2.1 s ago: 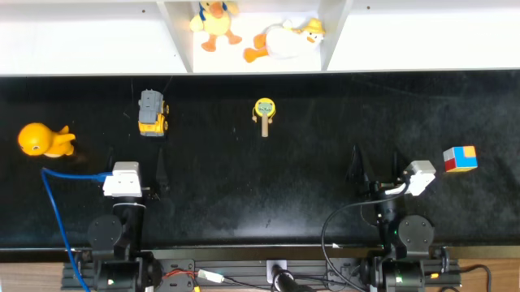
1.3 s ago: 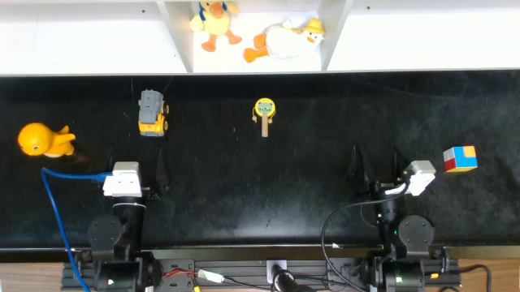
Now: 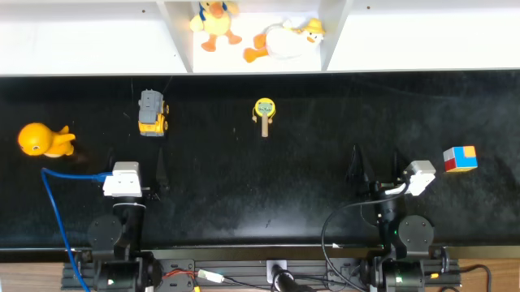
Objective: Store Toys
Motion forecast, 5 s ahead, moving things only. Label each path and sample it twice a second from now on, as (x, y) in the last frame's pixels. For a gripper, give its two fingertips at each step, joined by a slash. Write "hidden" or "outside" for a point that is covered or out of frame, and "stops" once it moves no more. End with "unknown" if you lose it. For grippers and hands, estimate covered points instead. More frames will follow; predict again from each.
robot's left gripper: (115, 148)/(159, 149) (114, 148)/(159, 149) (109, 151)/(154, 150) (55, 122)/(108, 112) (6, 116)/(54, 97) outside/(32, 129) outside/(38, 137) (14, 146)/(55, 133) (19, 136)/(55, 126) (22, 140)/(55, 131) (27, 144)/(57, 135)

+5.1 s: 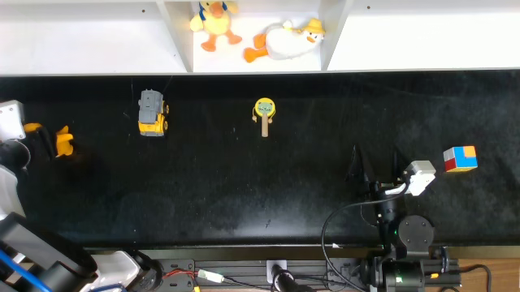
orange dinosaur toy: (45, 140) (39, 133) (37, 115) (40, 81) (43, 47) (51, 42) (51, 39) (51, 38) (49, 39) (52, 37) (55, 35)
robot's left gripper: (28, 143)/(55, 135) (30, 139)/(47, 133) (20, 107)/(38, 101) (28, 59)/(47, 56) (36, 50)/(49, 47) (41, 44)/(54, 40) (40, 38)/(53, 34) (38, 38)/(50, 34) (40, 44)/(51, 39) (41, 40)/(52, 36) (37, 39)/(63, 29)

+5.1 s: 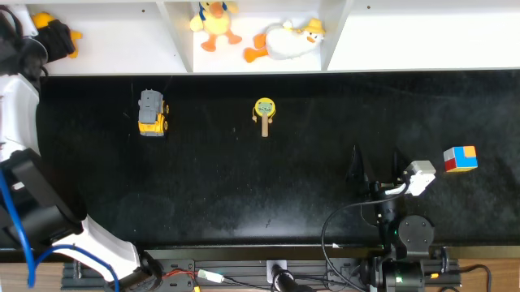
robot's left gripper: (37, 40)/(66, 29) (33, 43)/(71, 29) (34, 48)/(72, 34) (30, 44)/(69, 30) (20, 41)/(61, 27) (32, 67)/(73, 52) (34, 93)/(80, 78) (104, 103)/(146, 98) (124, 121)/(162, 116) (130, 126)/(166, 122) (132, 130)/(165, 127)

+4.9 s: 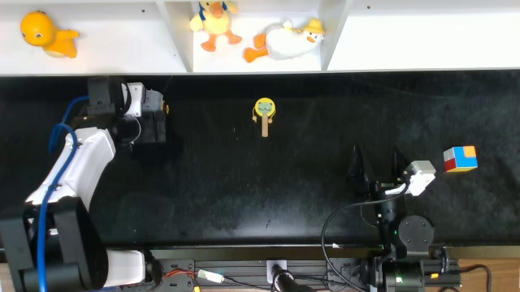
yellow and grey toy truck: (153, 114) (153, 114) (153, 113) (149, 108) (140, 80) (137, 54) (141, 45) (144, 41) stops
robot's left gripper: (131, 128)/(165, 125) (136, 123)/(167, 120) (145, 121)/(167, 120) (143, 128)/(166, 126) (128, 81)/(153, 81) (129, 55)/(153, 57) (133, 47)/(157, 49) (126, 47)/(165, 49) (124, 51)/(163, 53) (101, 108)/(148, 107) (101, 137)/(148, 135)

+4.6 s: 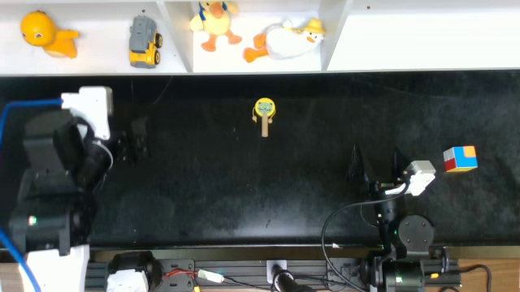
robot's left gripper: (98, 119)/(146, 118) (102, 137)/(149, 134) (102, 141)/(149, 141) (118, 150)/(158, 147) stops
robot's right gripper: (357, 145)/(395, 145) (357, 145)/(395, 145) (357, 145)/(395, 145) (357, 145)/(395, 145) (357, 145)/(395, 145) (357, 145)/(395, 145) (357, 145)/(394, 145) (329, 162)/(360, 150) (334, 152)/(374, 138) (285, 140)/(325, 123) (250, 143)/(290, 136)

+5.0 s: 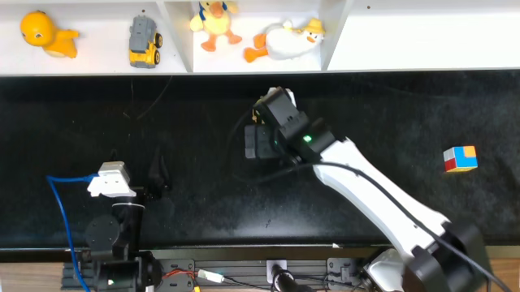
yellow rattle drum with wooden handle: (264, 114) hidden hidden hidden hidden (344, 103) (404, 72) (401, 36) (388, 32) (380, 32) (373, 37)
robot's right gripper: (250, 143)/(290, 136) (246, 135)/(283, 133) (254, 136)/(280, 136) (264, 136)/(268, 136) (281, 150)/(286, 150) (351, 131)/(357, 132) (408, 99)/(414, 100) (395, 66)/(400, 65) (384, 59)/(388, 59) (375, 59)/(380, 58) (356, 63)/(394, 59)

